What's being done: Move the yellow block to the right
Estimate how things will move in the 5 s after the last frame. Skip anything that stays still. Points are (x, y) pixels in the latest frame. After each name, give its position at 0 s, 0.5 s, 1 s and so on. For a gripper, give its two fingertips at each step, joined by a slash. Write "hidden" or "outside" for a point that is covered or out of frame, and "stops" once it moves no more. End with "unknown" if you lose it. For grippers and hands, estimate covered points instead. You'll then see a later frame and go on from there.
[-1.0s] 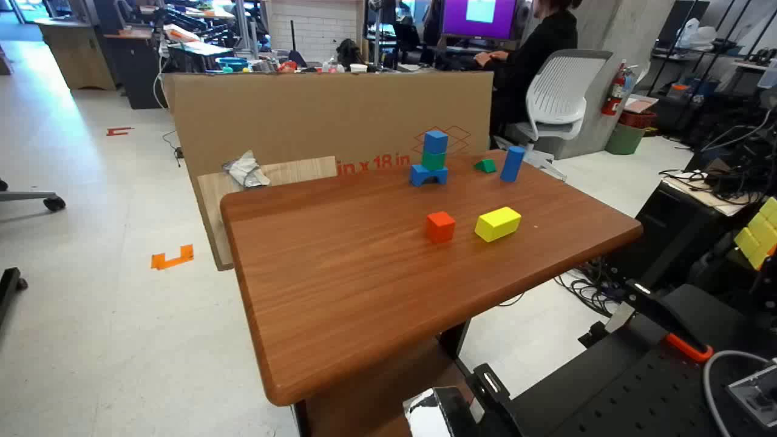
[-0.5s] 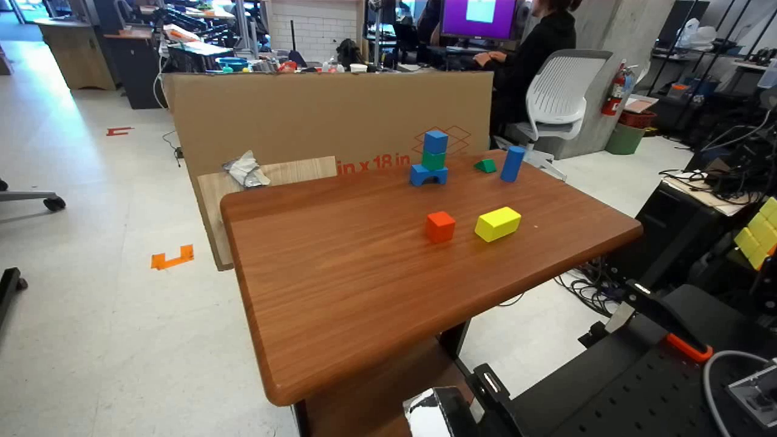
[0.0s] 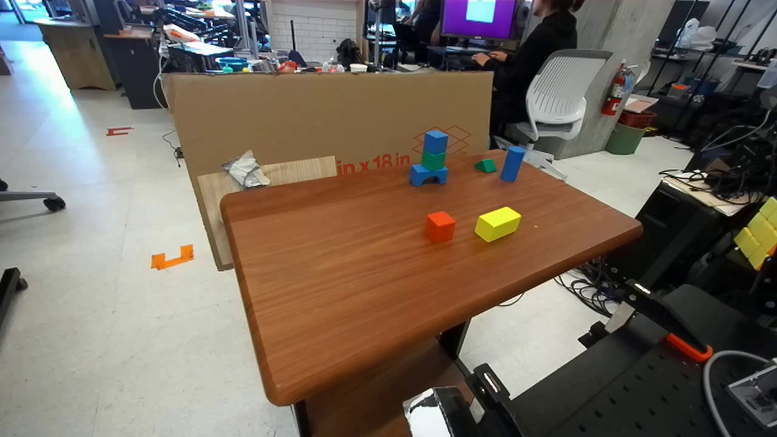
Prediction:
yellow rectangular block: (498, 223) (498, 223) (498, 223) (498, 223) (498, 223) (498, 223) (498, 223) (498, 223) (498, 223) (506, 223) (501, 175)
gripper: outside outside/(723, 13) (675, 47)/(627, 51) (605, 101)/(565, 111) (563, 144)/(522, 152) (541, 171)/(500, 181) (532, 189)/(492, 202) (530, 209)/(491, 224) (523, 216)/(487, 230) (523, 222)/(496, 233) (521, 174)/(493, 181)

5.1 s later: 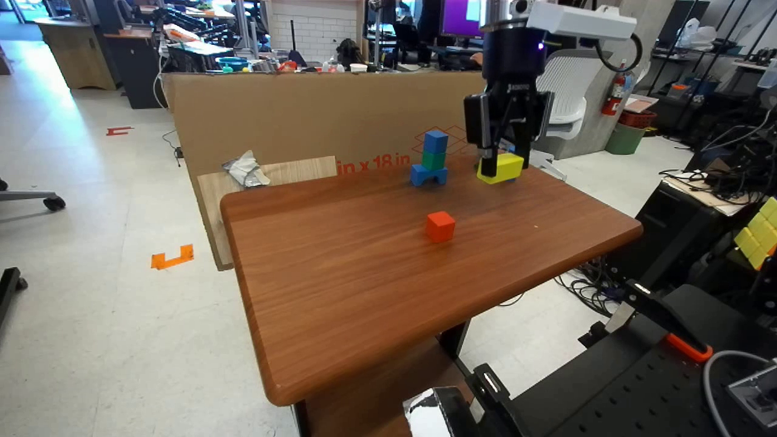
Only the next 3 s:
yellow rectangular block: (500, 168) (501, 160) (503, 152) (499, 167) (511, 176) (516, 184) (521, 191)
gripper: (520, 167)/(491, 174) (520, 151)/(490, 156) (521, 154)/(491, 158) (517, 168)/(488, 173) (529, 175)/(501, 183) (530, 180)/(502, 189) (542, 177)/(506, 192)

